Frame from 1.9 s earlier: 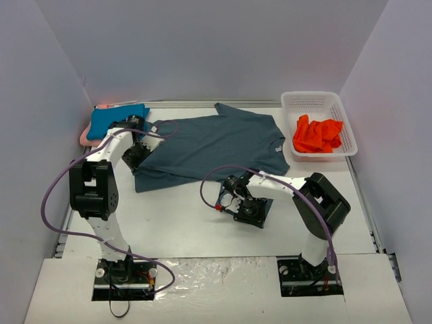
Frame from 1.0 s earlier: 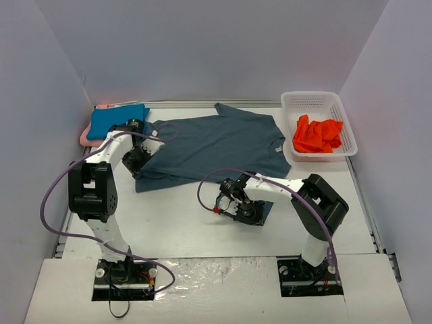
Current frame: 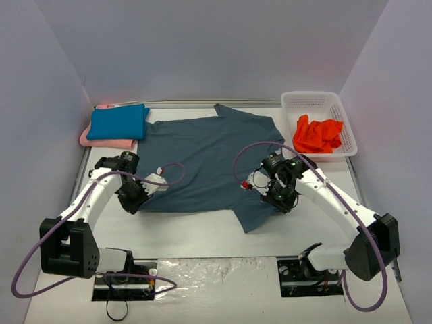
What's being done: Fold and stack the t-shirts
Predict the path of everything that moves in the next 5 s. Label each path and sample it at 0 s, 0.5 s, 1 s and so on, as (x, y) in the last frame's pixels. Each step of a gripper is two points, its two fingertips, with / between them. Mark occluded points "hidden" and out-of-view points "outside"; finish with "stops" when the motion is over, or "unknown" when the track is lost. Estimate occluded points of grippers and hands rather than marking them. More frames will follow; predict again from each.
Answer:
dark blue-grey t-shirt: (213, 167) (213, 169) (213, 166) (212, 158) stops
robot's left gripper: (134, 213)/(134, 213) (134, 220)/(134, 220) (135, 211)/(135, 211) (134, 195)/(134, 195) (135, 198)/(135, 198) (137, 197)/(137, 197) (138, 197)/(138, 197) (137, 198)/(137, 198) (136, 194)/(136, 194) stops
robot's right gripper: (282, 212)/(282, 212) (287, 212)/(287, 212) (282, 181)/(282, 181) (271, 154)/(271, 154) (263, 153)/(263, 153) (261, 151)/(261, 151) (259, 152)/(259, 152) (259, 151)/(260, 151) (260, 151)/(266, 146) (267, 153)/(274, 147) (267, 164)/(275, 157)

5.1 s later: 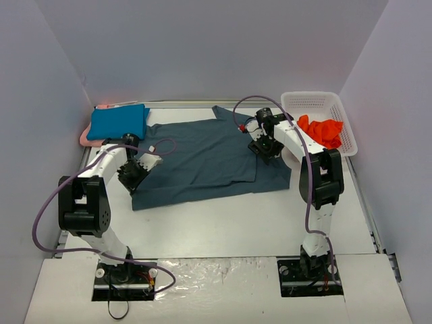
robot's left gripper: (132, 193)/(132, 193) (132, 197)/(133, 197) (128, 195)/(131, 197) (126, 190)/(130, 194) (126, 192)/(129, 195) stops
robot's right gripper: (267, 164)/(275, 157) (266, 169)/(274, 163) (256, 173)/(261, 167) (251, 185)/(255, 180) (253, 185)/(253, 185) (252, 182)/(252, 182) (244, 167)/(244, 167) (237, 166)/(237, 166) (235, 164)/(235, 164) (231, 162)/(233, 159) (234, 147)/(244, 137)

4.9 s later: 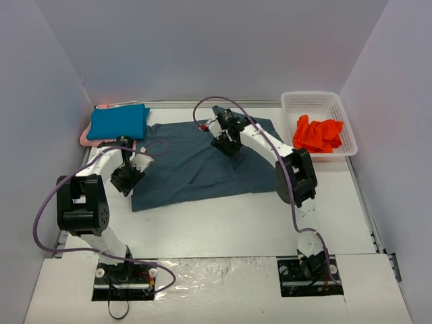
robot's left gripper: (122, 193)/(126, 196) (125, 197)/(130, 202) (130, 205)/(134, 210) (133, 210)/(136, 214) (135, 211)/(135, 211) stops
robot's right gripper: (229, 156)/(235, 149) (262, 163)/(273, 153) (269, 178)/(280, 169) (268, 179)/(280, 170) (272, 189)/(283, 179) (277, 196)/(287, 187) (283, 198)/(292, 190) (284, 198)/(289, 193) (288, 194)/(293, 191) (286, 194)/(290, 190) (286, 192)/(286, 192)

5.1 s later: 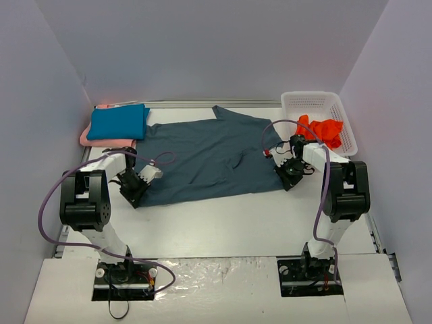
dark blue-grey t-shirt: (212, 158) (213, 156) (214, 165) (216, 171) (213, 132) (213, 142) (216, 174) (221, 176) (214, 137) (217, 151) (223, 179)
robot's left gripper: (136, 208)/(136, 208) (128, 190)/(128, 190) (118, 183)/(118, 183) (128, 171)/(128, 171) (122, 114)/(122, 114) (116, 137)/(116, 137) (113, 149)/(113, 149) (124, 138)/(124, 138) (110, 101)/(110, 101) (127, 177)/(127, 177) (132, 199)/(132, 199)
robot's right gripper: (286, 192)/(286, 192) (294, 180)/(294, 180) (300, 178)/(300, 178) (291, 153)/(291, 153) (293, 90)/(293, 90) (301, 125)/(301, 125) (319, 131)/(319, 131) (294, 123)/(294, 123) (306, 77)/(306, 77) (299, 164)/(299, 164) (300, 194)/(300, 194)

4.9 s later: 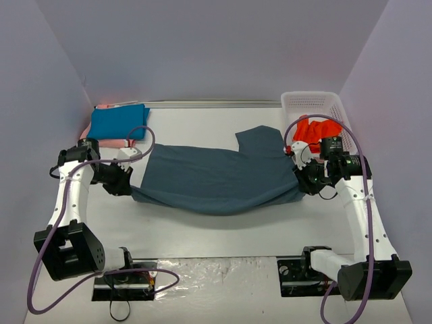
dark blue-grey t-shirt: (222, 176) (226, 188) (225, 194) (225, 194) (225, 194) (225, 194) (225, 194) (225, 194) (223, 193) (220, 193) (218, 193)
robot's left gripper: (131, 194)/(131, 194) (132, 203)/(132, 204) (130, 206)/(130, 206) (142, 173)/(142, 173) (154, 144)/(157, 146) (154, 144)/(158, 145) (156, 143)/(160, 145) (159, 147)/(159, 147) (154, 150)/(154, 150) (142, 148)/(142, 148) (140, 153)/(140, 153)
robot's right gripper: (300, 189)/(300, 189) (300, 207)/(303, 203) (300, 206)/(303, 203) (283, 167)/(285, 166) (261, 162)/(264, 160) (261, 164)/(264, 162) (262, 167)/(264, 165) (263, 168)/(265, 166) (270, 152)/(272, 151) (264, 128)/(270, 125) (255, 117)/(266, 115)

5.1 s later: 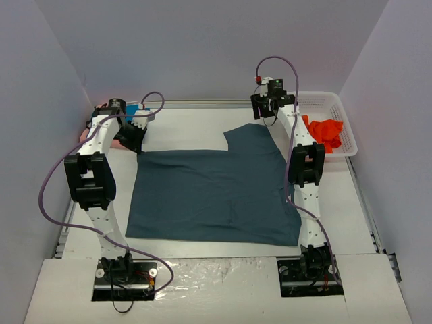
dark blue-grey t-shirt: (218, 193) (218, 193) (218, 192) (218, 192) (217, 191) (217, 195) (216, 201) (215, 206) stops
robot's left gripper: (140, 153)/(140, 153) (140, 153)/(140, 153) (140, 153)/(140, 153) (142, 156)/(142, 156) (142, 154)/(142, 154) (136, 160)/(136, 160) (133, 165)/(133, 165) (135, 177)/(135, 177) (134, 184)/(134, 184) (135, 188)/(135, 188) (135, 195)/(136, 195)
robot's right gripper: (255, 115)/(266, 113) (254, 125)/(262, 124) (256, 125)/(257, 125) (259, 127)/(259, 127) (263, 118)/(263, 118) (272, 135)/(272, 135) (278, 151)/(278, 151) (284, 161)/(284, 161) (286, 175)/(286, 175) (284, 189)/(284, 189) (279, 200)/(283, 197)

